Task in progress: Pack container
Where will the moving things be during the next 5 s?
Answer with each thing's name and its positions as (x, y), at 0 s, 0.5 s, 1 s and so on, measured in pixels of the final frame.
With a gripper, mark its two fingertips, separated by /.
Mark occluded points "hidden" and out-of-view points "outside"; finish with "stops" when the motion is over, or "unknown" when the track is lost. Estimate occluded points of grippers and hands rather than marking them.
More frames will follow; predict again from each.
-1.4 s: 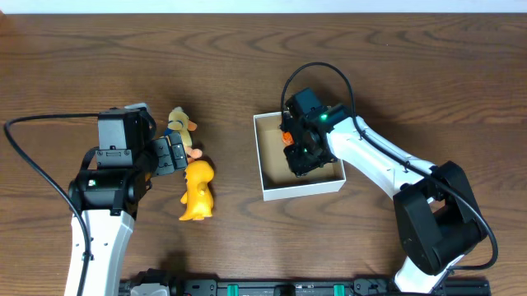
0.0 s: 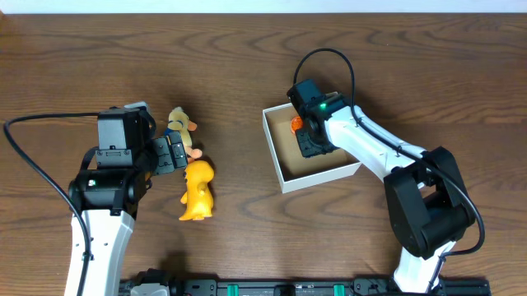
white cardboard box: (311, 143) (312, 143) (313, 143) (312, 143) (311, 141) (320, 133) (320, 133) (320, 133) (324, 132) (324, 132) (319, 132)
small orange disc: (300, 125) (300, 125) (300, 125) (301, 125) hidden (306, 118) (306, 118) (306, 118) hidden (309, 117) (307, 117)
robot's right gripper: (311, 147)/(326, 143) (310, 151)/(324, 147) (312, 146)/(325, 143) (292, 147)/(303, 144) (295, 150)/(306, 146) (316, 144)/(329, 142) (324, 140)/(336, 140) (331, 133)/(346, 136) (323, 137)/(339, 139) (355, 99)/(373, 102) (382, 136)/(398, 141)

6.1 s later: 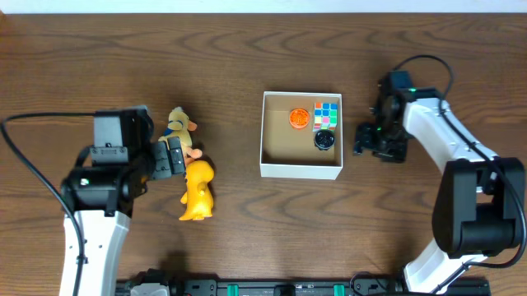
pale yellow plush duck: (180, 133) (180, 133) (180, 133) (179, 134) (182, 61) (284, 108) (283, 116) (282, 123) stops
robot's left gripper: (130, 156)/(176, 150) (141, 124)/(183, 122) (159, 137)/(195, 138) (176, 137)/(182, 137) (190, 55)/(197, 57) (287, 95)/(289, 101) (288, 113)/(289, 118) (275, 100)/(285, 130) (267, 67)/(287, 106) (156, 114)/(200, 123) (166, 174)/(205, 174)
robot's right gripper: (357, 152)/(382, 159) (369, 152)/(396, 160) stops

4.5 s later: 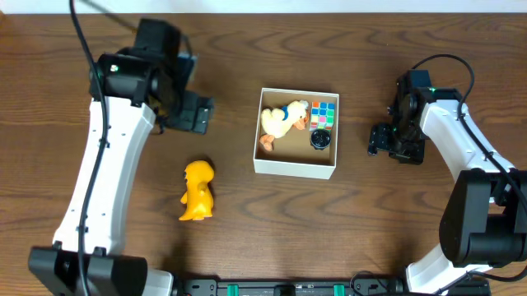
orange-yellow toy dinosaur: (198, 191) (198, 191) (197, 191) (196, 189) (195, 188) (228, 112) (253, 128) (279, 143) (289, 151) stops
robot's left gripper: (156, 114)/(200, 123) (166, 174)/(205, 174) (175, 185)/(213, 185) (180, 197)/(217, 198) (197, 192)/(202, 192) (231, 111)/(234, 112) (293, 121)/(294, 124) (283, 143)/(286, 152) (279, 129)/(290, 161) (223, 85)/(258, 113) (117, 75)/(164, 74)
robot's right gripper: (371, 153)/(398, 160) (371, 153)/(398, 160) (370, 152)/(398, 159) (370, 153)/(398, 159) (370, 153)/(398, 159) (371, 153)/(398, 159) (371, 153)/(398, 159) (371, 153)/(398, 160) (371, 153)/(398, 160) (372, 153)/(399, 160) (390, 83)/(433, 90)

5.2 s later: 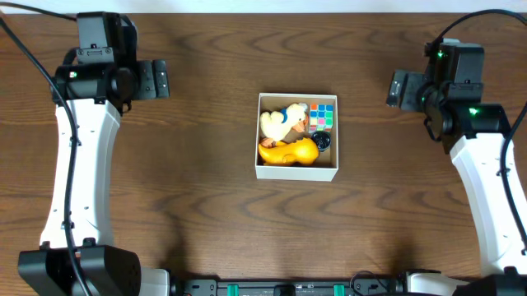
robot's left gripper: (113, 84)/(160, 82) (121, 127)/(170, 125) (108, 191)/(158, 180) (107, 191)/(158, 181) (107, 191)/(158, 181) (107, 191)/(158, 181) (108, 191)/(158, 181) (108, 191)/(158, 181) (107, 193)/(158, 182) (120, 180)/(167, 173) (141, 167)/(187, 171)
robot's right gripper: (395, 84)/(440, 90) (412, 126)/(463, 136) (402, 175)/(445, 194) (403, 176)/(444, 196) (403, 170)/(449, 181) (396, 165)/(441, 170) (384, 166)/(429, 165) stops

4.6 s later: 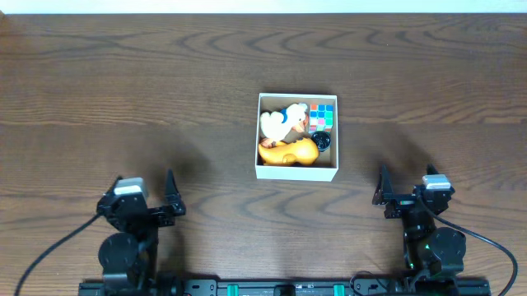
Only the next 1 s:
robot's left gripper: (122, 175)/(170, 171) (145, 166)/(190, 171) (148, 166)/(192, 171)

